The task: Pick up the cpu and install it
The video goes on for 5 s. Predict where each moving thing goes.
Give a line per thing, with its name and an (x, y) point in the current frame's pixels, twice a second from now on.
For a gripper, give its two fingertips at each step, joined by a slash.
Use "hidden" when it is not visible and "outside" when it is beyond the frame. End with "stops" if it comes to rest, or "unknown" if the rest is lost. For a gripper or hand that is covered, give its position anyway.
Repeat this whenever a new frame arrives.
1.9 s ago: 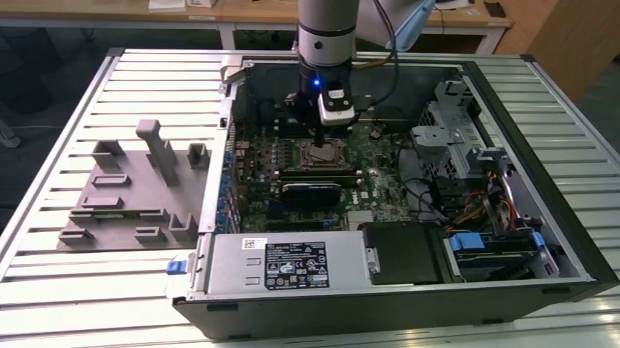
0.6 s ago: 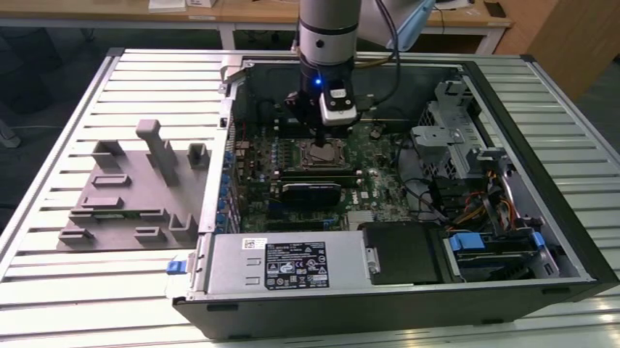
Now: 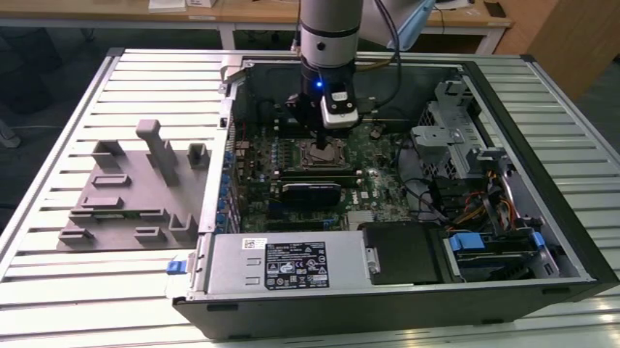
gripper: (322, 147)/(322, 146) (323, 149)/(322, 149) (323, 151)/(323, 151) (324, 154)/(323, 154) (324, 156)/(324, 156) (324, 158)/(324, 158) (324, 159)/(324, 158) (325, 159)/(325, 159) (325, 159)/(325, 159) (323, 160)/(323, 160) (320, 161)/(320, 161)

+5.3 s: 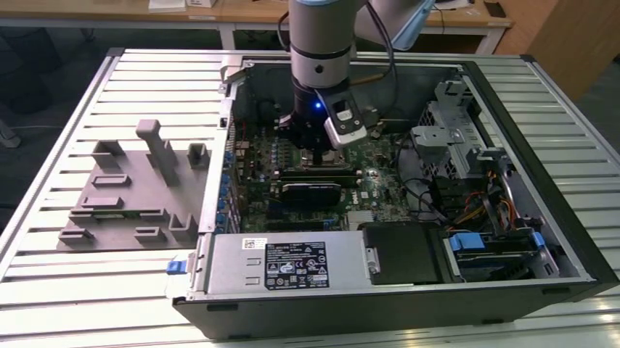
gripper: (318, 162)/(317, 162) (314, 163)/(314, 163) (314, 163)/(314, 163) (314, 162)/(313, 162) (314, 165)/(313, 165) (312, 166)/(312, 166) (310, 166)/(309, 166) (309, 168)/(308, 168) (307, 167)/(307, 167) (306, 166)/(305, 166) (303, 165)/(302, 165)

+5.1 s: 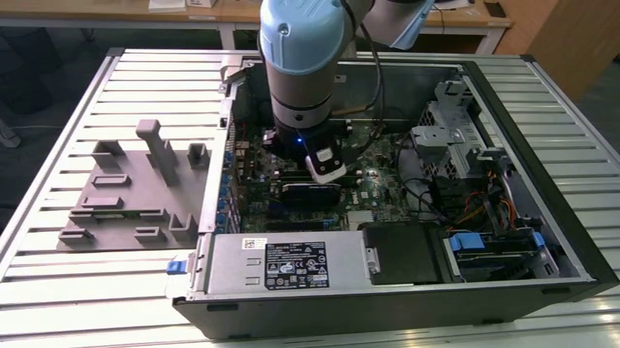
gripper: (302, 165)/(302, 165) (302, 165)/(302, 165) (302, 165)/(301, 165) (301, 163)/(301, 163) (301, 163)/(300, 163) (301, 162)/(300, 162) (301, 158)/(301, 158) (301, 153)/(301, 153) (301, 147)/(301, 147) stops

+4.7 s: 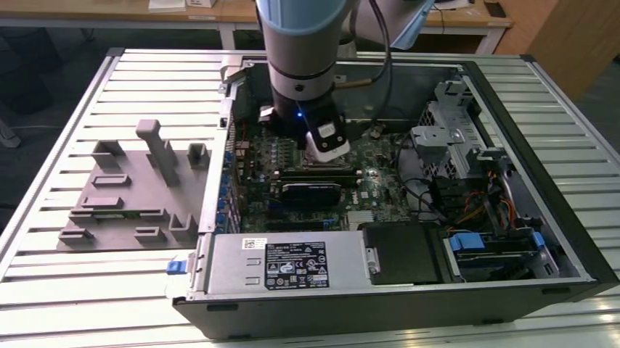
gripper: (303, 145)/(302, 145) (308, 147)/(308, 147) (314, 149)/(314, 149) (318, 150)/(318, 150) (319, 153)/(319, 153) (318, 156)/(318, 156) (314, 160)/(314, 160) (310, 162)/(309, 162) stops

